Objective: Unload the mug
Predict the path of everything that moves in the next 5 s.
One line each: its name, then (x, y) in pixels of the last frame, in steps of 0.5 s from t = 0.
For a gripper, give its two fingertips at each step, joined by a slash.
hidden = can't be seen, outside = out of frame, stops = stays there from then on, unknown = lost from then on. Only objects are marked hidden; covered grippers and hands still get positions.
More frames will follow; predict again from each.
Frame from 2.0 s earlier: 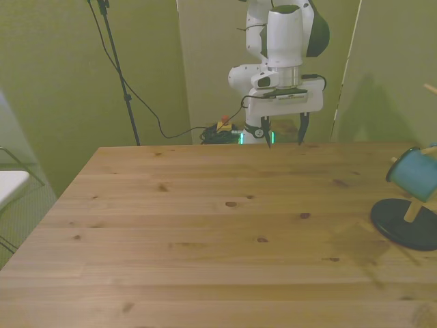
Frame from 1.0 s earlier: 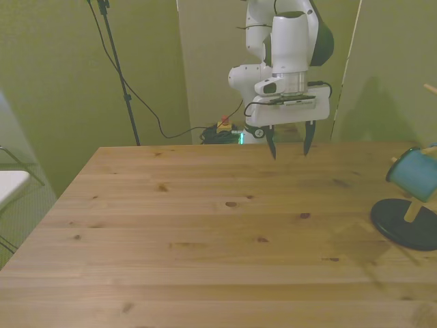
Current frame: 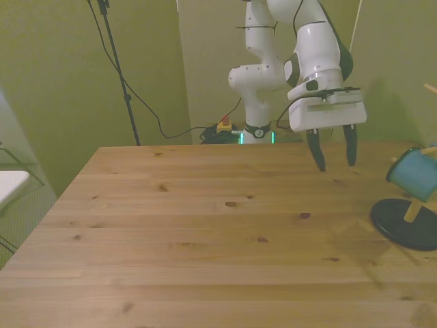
gripper: (324, 167)/(350, 162) (356, 147)/(381, 142) (373, 151)/(399, 146) (369, 163)/(394, 158) (369, 167)/(395, 162) (392, 173)/(410, 167) (406, 175)/(418, 167) (420, 199)/(425, 185) (420, 202)/(421, 187) (419, 198)/(418, 191) (422, 191)/(422, 190)

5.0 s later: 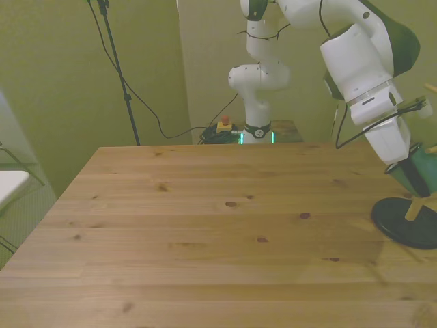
blue enamel mug: (417, 170) (417, 167) (412, 158) (408, 151) (401, 150) (365, 154) (330, 159) (317, 171) (305, 182) (302, 185) (303, 189)
gripper: (422, 191)/(422, 190) (425, 186)/(425, 186) (419, 175)/(419, 175) (412, 167)/(412, 167) (399, 168)/(399, 168) (364, 173)/(364, 173) (320, 172)/(320, 172) (298, 187)/(298, 187) (291, 193)/(291, 193) (287, 195)/(287, 194) (288, 199)/(288, 199)

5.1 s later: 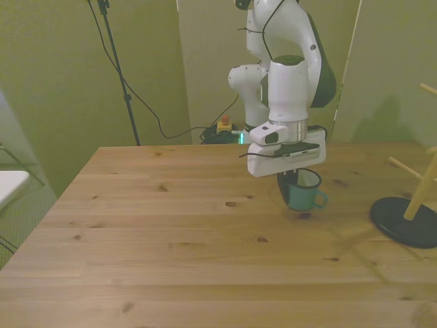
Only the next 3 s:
gripper: (288, 200)/(288, 200) (289, 199)/(289, 199) (286, 200)/(292, 198) (282, 200)/(300, 195) (279, 192)/(306, 184) (284, 174)/(312, 167) (300, 154)/(324, 147)

